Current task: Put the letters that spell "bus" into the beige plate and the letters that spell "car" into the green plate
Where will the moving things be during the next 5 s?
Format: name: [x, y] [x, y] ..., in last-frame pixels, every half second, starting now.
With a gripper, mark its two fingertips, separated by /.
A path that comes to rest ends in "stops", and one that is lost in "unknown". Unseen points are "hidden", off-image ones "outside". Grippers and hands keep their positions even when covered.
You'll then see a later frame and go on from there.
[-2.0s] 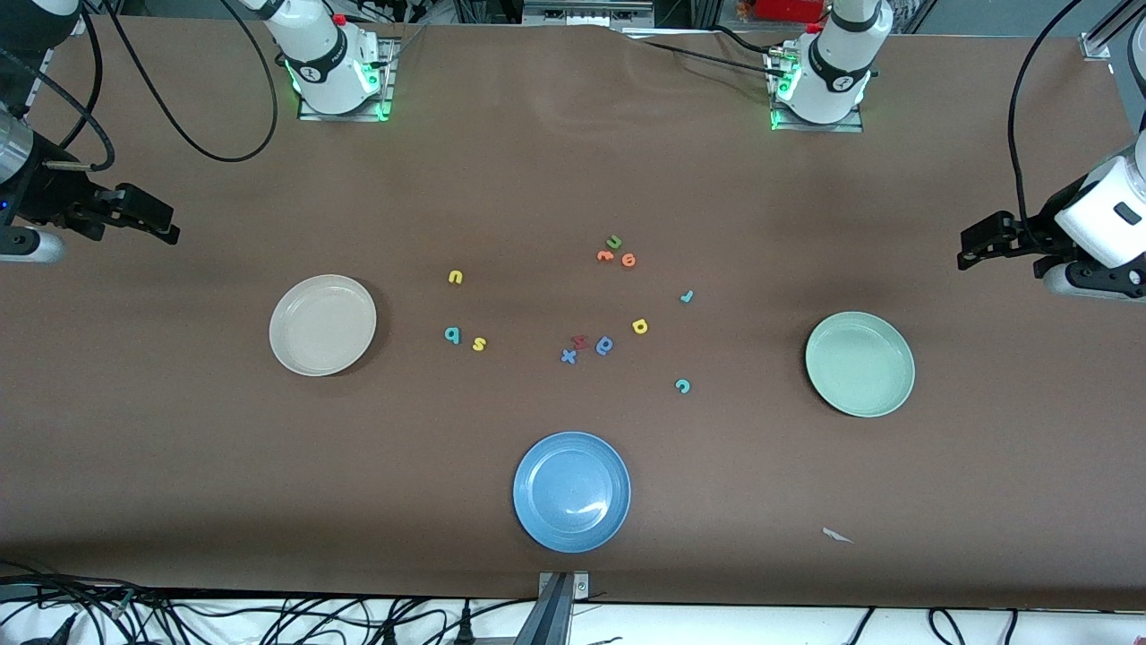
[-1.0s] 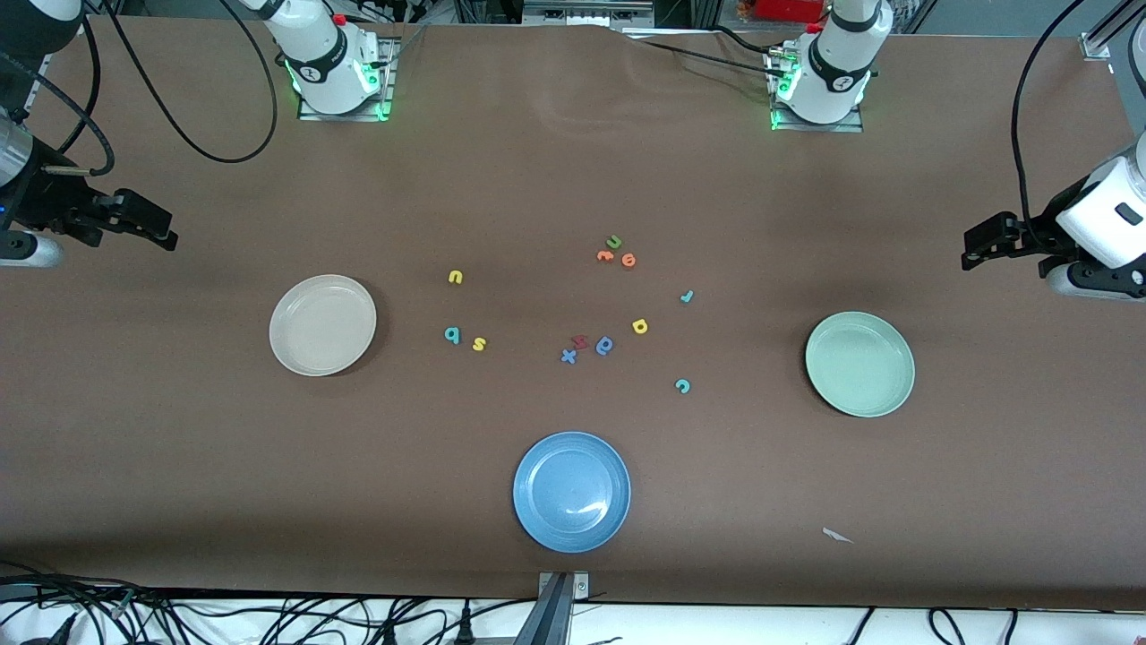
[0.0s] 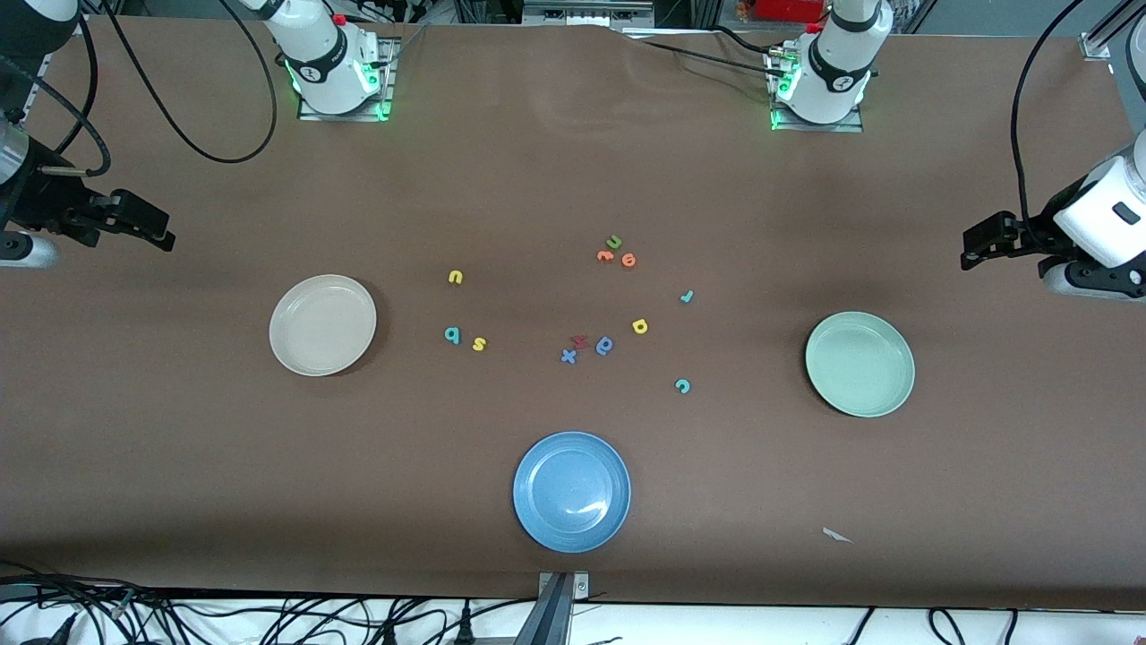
robot's left gripper: [965, 261]/[1035, 267] [963, 261]/[1033, 267] [963, 261]/[1033, 267] [963, 260]/[1033, 267] [963, 260]/[1033, 267] [951, 262]/[1020, 270] [852, 308]/[911, 319] [710, 339]/[762, 345] [670, 311]/[716, 323] [673, 290]/[716, 306] [670, 283]/[706, 298]
robot's right gripper: [100, 241]/[169, 244] [100, 241]/[169, 244] [100, 241]/[169, 244] [142, 237]/[208, 238] [260, 298]/[320, 293] [376, 322]/[420, 322] [420, 329]/[452, 330] [435, 330]/[461, 331] [442, 335]/[456, 335] [360, 336]/[375, 336] [328, 310]/[347, 309]

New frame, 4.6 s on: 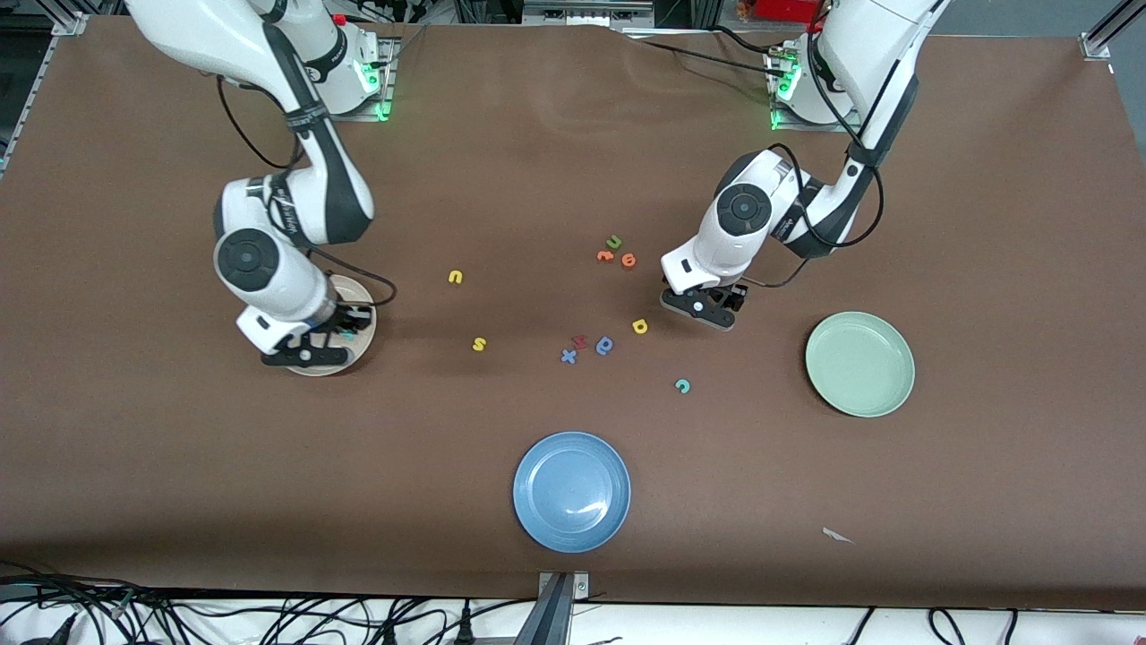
yellow letter u: [455, 276] [455, 276] [455, 276] hidden hidden [455, 276] [434, 281] [364, 300] [313, 315] hidden [295, 319]
robot's left gripper: [673, 289]/[714, 305] [669, 283]/[704, 297] [669, 282]/[696, 293] [672, 285]/[691, 293] [673, 289]/[685, 293] [676, 291]/[681, 293] [692, 301]/[697, 302] [783, 322]/[788, 324] [844, 338]/[854, 340] [789, 362]/[833, 368] [694, 370]/[740, 367]
robot's right gripper: [342, 330]/[356, 330] [325, 311]/[350, 310] [345, 298]/[393, 305] [418, 276]/[457, 287] [435, 271]/[468, 280] [450, 274]/[462, 277] [443, 276]/[455, 279] [341, 299]/[355, 301] [298, 309]/[322, 311] [349, 315]/[387, 319] [441, 329]/[470, 340]

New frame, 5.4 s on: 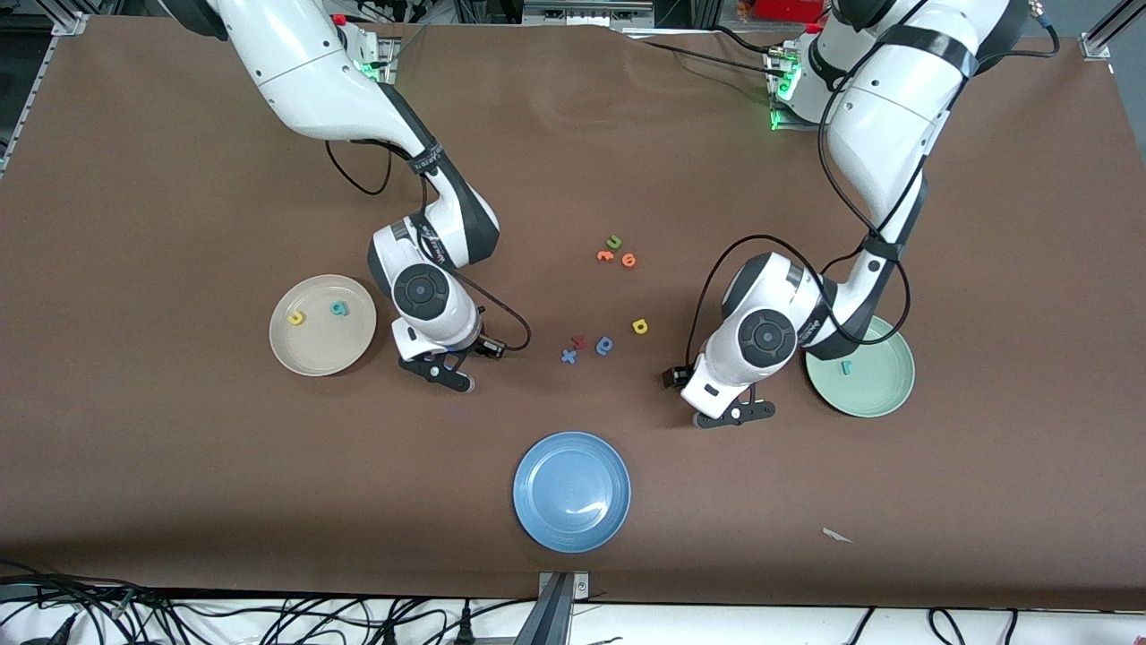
robot's left gripper: [675, 379]/[720, 371] [668, 384]/[704, 374] [669, 383]/[693, 373] [670, 386]/[688, 378] [666, 388]/[679, 382] [669, 391]/[680, 386] [689, 398]/[701, 393] [775, 392]/[789, 390] [859, 369]/[873, 369] [823, 355]/[860, 360] [705, 342]/[753, 344]
robot's right gripper: [463, 342]/[489, 352] [475, 343]/[486, 347] [444, 341]/[454, 345] [342, 343]/[354, 344] [312, 338]/[339, 341] [270, 335]/[326, 340] [233, 297]/[295, 303] [201, 272]/[266, 276] [126, 189]/[193, 198] [127, 231]/[195, 236] [128, 237]/[196, 241]

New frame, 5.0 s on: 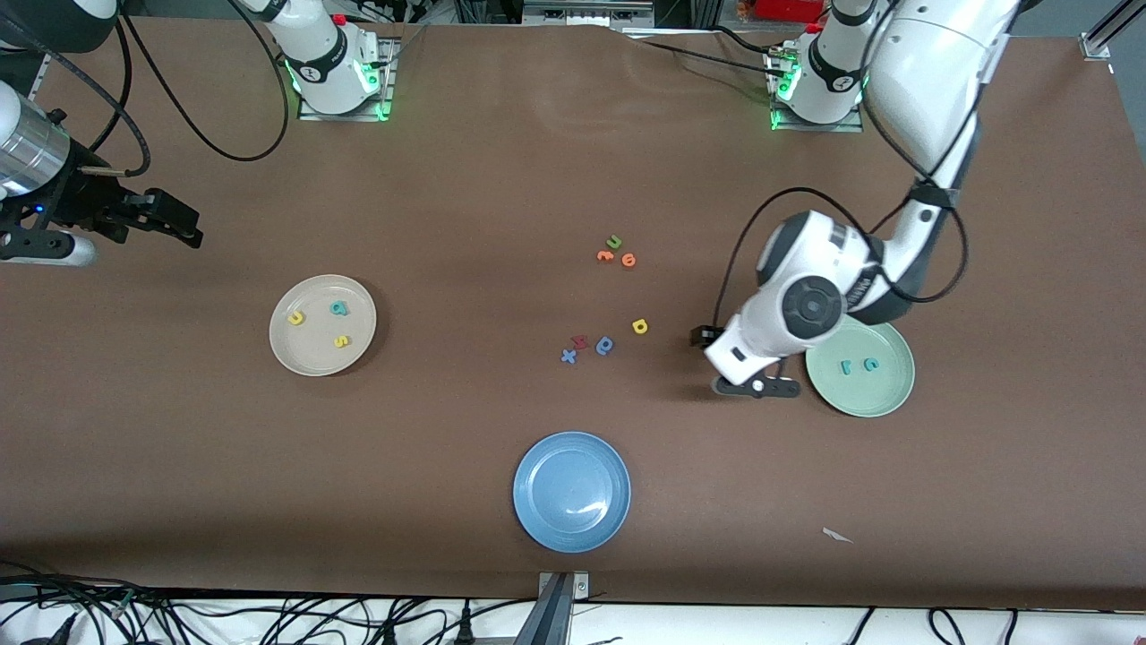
yellow letter a: [639, 326] hidden hidden hidden hidden hidden hidden hidden hidden hidden [859, 371]
robot's left gripper: [702, 342]/[750, 344] [632, 328]/[675, 323] [627, 338]/[664, 330] [622, 335]/[653, 327] [624, 332]/[648, 326] [625, 330]/[643, 326] [627, 330]/[641, 327] [670, 332]/[684, 331] [800, 355]/[815, 358] [850, 357]/[880, 368] [847, 357]/[900, 370]

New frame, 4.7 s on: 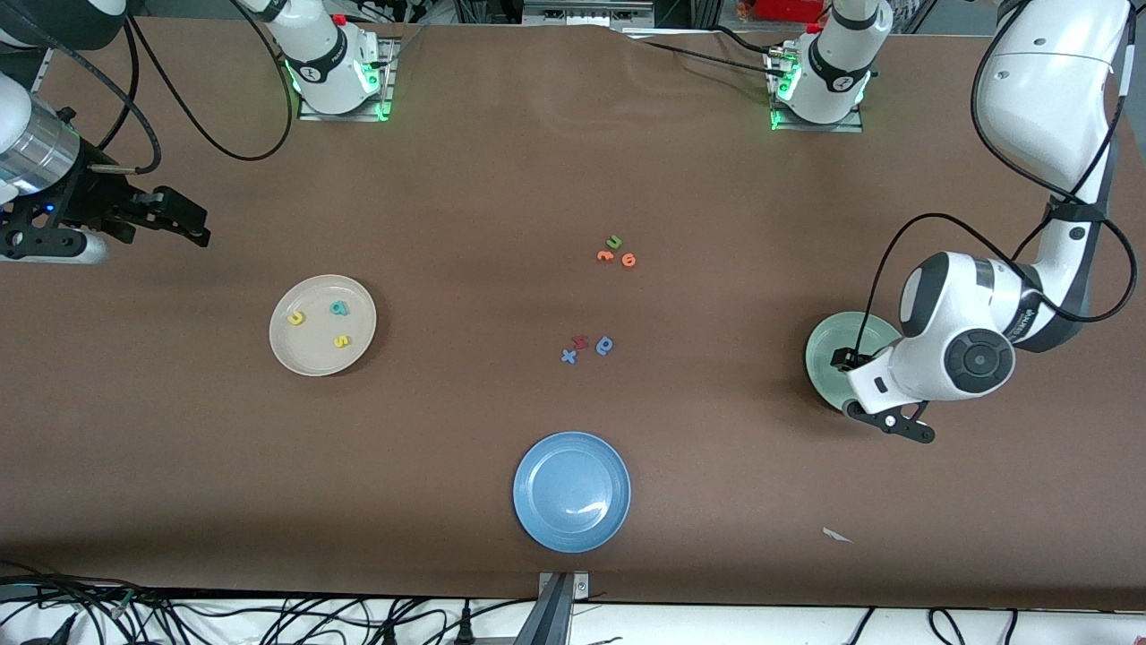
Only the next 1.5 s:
robot's left gripper: [841, 361]/[886, 375] [866, 352]/[921, 362] [943, 272]/[1009, 280] [960, 247]/[1030, 255]

